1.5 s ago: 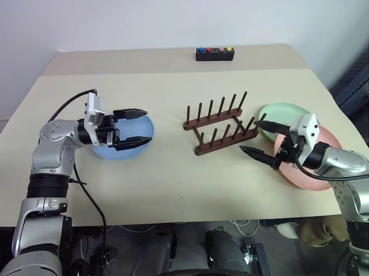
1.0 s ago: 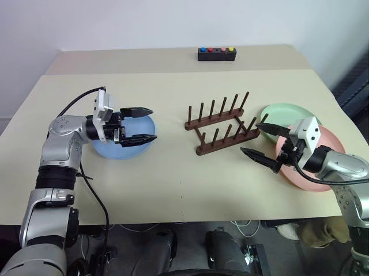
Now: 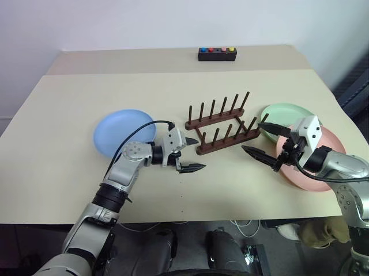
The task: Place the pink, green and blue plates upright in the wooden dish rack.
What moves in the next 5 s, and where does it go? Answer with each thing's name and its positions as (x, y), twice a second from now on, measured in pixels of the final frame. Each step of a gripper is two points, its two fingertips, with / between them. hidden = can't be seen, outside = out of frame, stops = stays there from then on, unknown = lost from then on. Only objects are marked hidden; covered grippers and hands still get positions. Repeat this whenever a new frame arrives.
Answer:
wooden dish rack: (224, 125) (224, 125) (224, 125) (225, 128) (231, 152) (224, 144) (224, 146) (224, 144) stops
left gripper: (199, 142)/(206, 166) (199, 144)/(206, 161) (200, 145)/(206, 157) (198, 148)/(202, 156) (195, 164)/(199, 176) (193, 158)/(197, 168) (194, 161)/(195, 168) (193, 158)/(195, 171) (181, 155)/(183, 175) (189, 185)/(191, 188) (201, 167)/(202, 170)
right gripper: (257, 125)/(242, 147) (268, 132)/(253, 154) (280, 139)/(264, 162) (291, 145)/(275, 168) (296, 146)/(281, 170) (293, 145)/(278, 169) (289, 144)/(274, 168) (286, 143)/(272, 167) (284, 149)/(270, 174) (255, 179)/(254, 183) (248, 166)/(248, 168)

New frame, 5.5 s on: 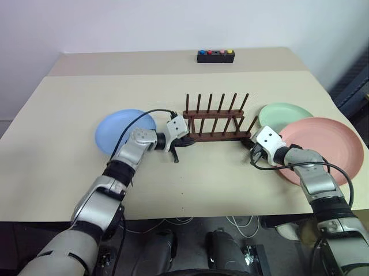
pink plate: (320, 152) (318, 147) (317, 152) (321, 154) (325, 156) (324, 155) (326, 154) (327, 86) (299, 55) (271, 66) (262, 83)
left gripper: (194, 140)/(195, 142) (198, 135)/(199, 137) (190, 130)/(192, 139) (182, 127)/(185, 145) (179, 119)/(179, 146) (183, 121)/(180, 150) (178, 117)/(179, 144) (175, 110)/(179, 137) (166, 110)/(172, 136) (163, 113)/(170, 139) (163, 114)/(170, 140)
right gripper: (242, 139)/(241, 141) (242, 135)/(241, 137) (258, 136)/(252, 144) (285, 133)/(269, 148) (316, 158)/(297, 175) (310, 174)/(293, 185) (306, 169)/(302, 172) (318, 98)/(317, 100) (316, 50)/(314, 52) (291, 58)/(289, 60) (278, 74)/(276, 76)

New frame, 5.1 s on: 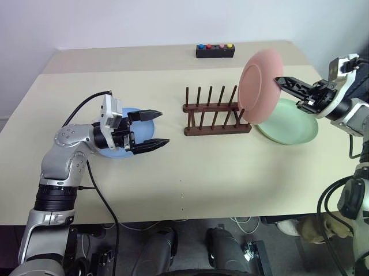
pink plate: (261, 86) (253, 91) (254, 93) (245, 91) (247, 91) (247, 91) (247, 91) (247, 91) (247, 91) (247, 91) (251, 91)
green plate: (287, 122) (287, 122) (288, 122) (280, 119) (283, 118) (303, 63) (323, 9) (256, 31) (232, 52) (226, 74) (221, 86)
left gripper: (163, 114)/(170, 140) (163, 116)/(170, 143) (168, 117)/(175, 144) (183, 125)/(192, 151) (193, 136)/(204, 162) (188, 126)/(199, 150) (182, 116)/(195, 139) (175, 114)/(186, 137) (174, 115)/(185, 138) stops
right gripper: (277, 77)/(274, 79) (273, 78)/(272, 83) (300, 92)/(291, 98) (291, 135)/(277, 152) (282, 137)/(274, 146) (311, 68)/(306, 73) (340, 0)/(338, 0) (273, 17)/(271, 19) (246, 38)/(243, 40) (234, 63)/(232, 65) (232, 69)/(229, 71)

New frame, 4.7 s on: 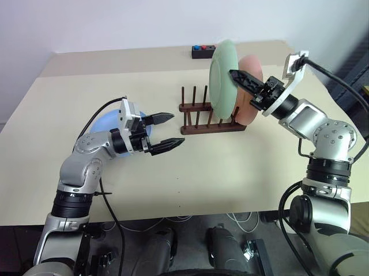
pink plate: (247, 91) (254, 90) (258, 92) (259, 92) (262, 92) (263, 92) (261, 91) stops
green plate: (224, 79) (220, 90) (220, 91) (220, 91) (222, 91) (223, 91) (221, 90) stops
blue plate: (121, 133) (121, 133) (121, 133) (119, 132) (120, 131) (121, 130) (119, 131) (124, 117) (129, 72) (148, 45) (173, 47)
left gripper: (175, 116)/(185, 139) (175, 118)/(185, 141) (175, 118)/(185, 141) (128, 120)/(129, 132) (103, 123)/(97, 127) (107, 128)/(98, 131) (104, 135)/(97, 136) (102, 121)/(99, 122) (107, 87)/(106, 90) (123, 69)/(123, 73) (142, 70)/(143, 74)
right gripper: (231, 70)/(229, 72) (232, 68)/(228, 70) (237, 56)/(232, 57) (230, 79)/(223, 100) (225, 92)/(217, 125) (225, 92)/(217, 122) (226, 91)/(217, 120) (226, 93)/(216, 123) (205, 81)/(197, 116) (185, 77)/(185, 111) (182, 84)/(185, 100)

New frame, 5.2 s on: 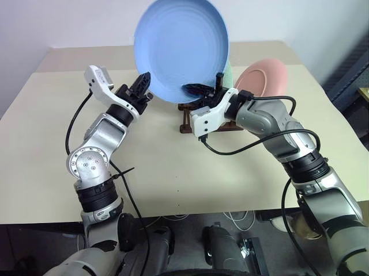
blue plate: (182, 50) (191, 41) (223, 12) (217, 6) (197, 45) (195, 64) (194, 65) (199, 59) (196, 56) (191, 74) (186, 92)
left gripper: (149, 72)/(150, 76) (161, 64)/(155, 71) (136, 74)/(149, 80) (133, 83)/(152, 97) (138, 92)/(156, 112) stops
right gripper: (182, 87)/(184, 93) (184, 83)/(187, 87) (224, 24)/(222, 25) (240, 0)/(238, 0) (206, 21)/(204, 22) (199, 44)/(197, 45) (198, 45)/(195, 47) (202, 36)/(199, 36) (201, 28)/(198, 29) (195, 39)/(191, 41) (189, 51)/(183, 53)

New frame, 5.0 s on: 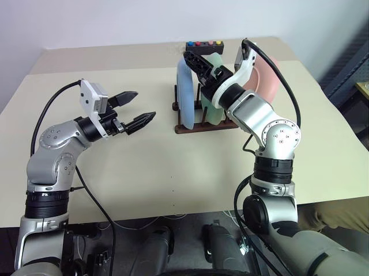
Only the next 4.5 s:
pink plate: (254, 89) (255, 89) (256, 90) (255, 89) (253, 89) (252, 89) (253, 89) (255, 89) (247, 88) (242, 87)
left gripper: (138, 93)/(156, 113) (139, 93)/(156, 113) (142, 92)/(159, 113) (148, 92)/(163, 113) stops
right gripper: (189, 51)/(183, 53) (202, 34)/(195, 35) (265, 10)/(256, 10) (327, 53)/(314, 54) (305, 59)/(297, 61) (283, 65)/(279, 68) (289, 68)/(286, 71) (306, 70)/(303, 73) (285, 68)/(283, 71) (274, 67)/(272, 69)

